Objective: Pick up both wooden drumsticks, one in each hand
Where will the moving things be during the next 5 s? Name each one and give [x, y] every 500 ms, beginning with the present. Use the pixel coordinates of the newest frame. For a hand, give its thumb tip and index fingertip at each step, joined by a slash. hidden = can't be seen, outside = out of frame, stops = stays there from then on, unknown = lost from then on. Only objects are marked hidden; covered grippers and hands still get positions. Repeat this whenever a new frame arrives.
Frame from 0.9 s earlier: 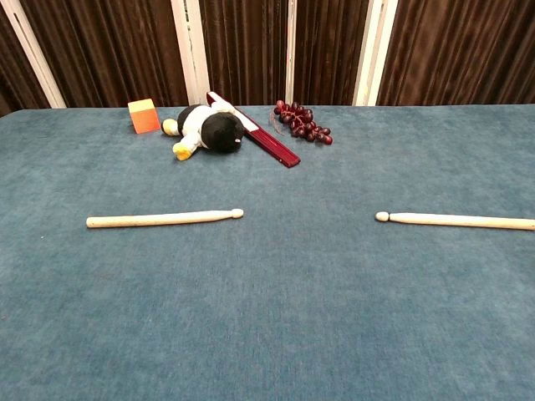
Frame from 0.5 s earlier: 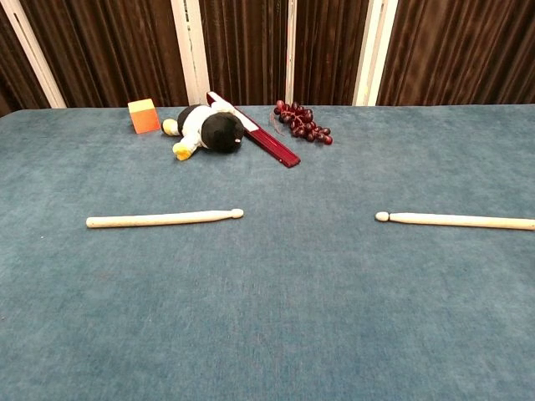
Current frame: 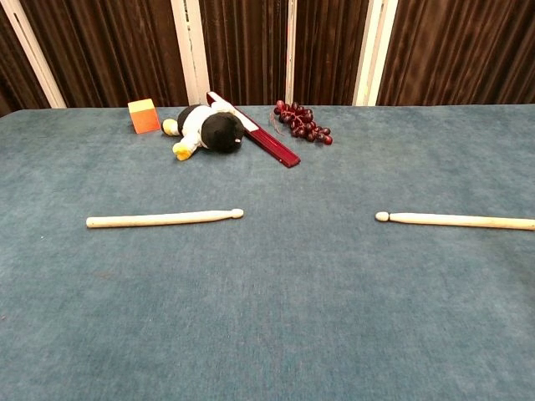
wooden drumstick with dark ring: [457, 221] [457, 221] [457, 221] [457, 221] [457, 218] [452, 200] [447, 177] [445, 172] stops
left robot hand: outside outside outside outside outside outside outside [83, 212]/[104, 184] [115, 223]/[130, 200] [136, 232]/[144, 215] [144, 231]/[148, 215]
right robot hand: outside outside [491, 220]/[481, 205] [492, 227]/[485, 212] [490, 231]/[488, 217] [483, 217]/[484, 203] [478, 197]/[480, 184] [475, 194]/[478, 181] stops

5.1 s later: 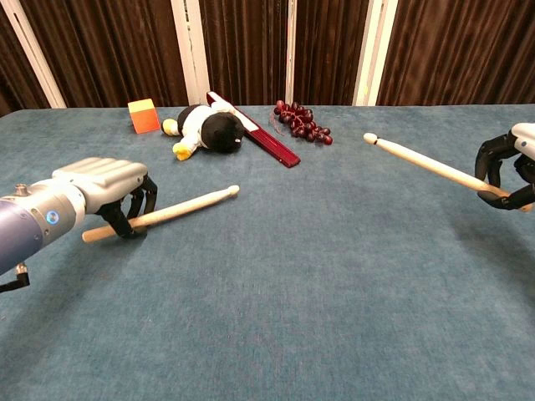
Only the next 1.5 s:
plain wooden drumstick: [161, 215] [191, 137] [259, 80] [278, 74]
wooden drumstick with dark ring: [447, 171] [430, 142] [393, 103] [379, 80]
left robot hand: [145, 231]/[148, 215] [171, 159]/[173, 140] [228, 109]/[230, 86] [248, 101]/[250, 79]
right robot hand: [478, 193]/[481, 180] [461, 167]/[464, 154] [427, 133]/[432, 119] [414, 113]/[420, 99]

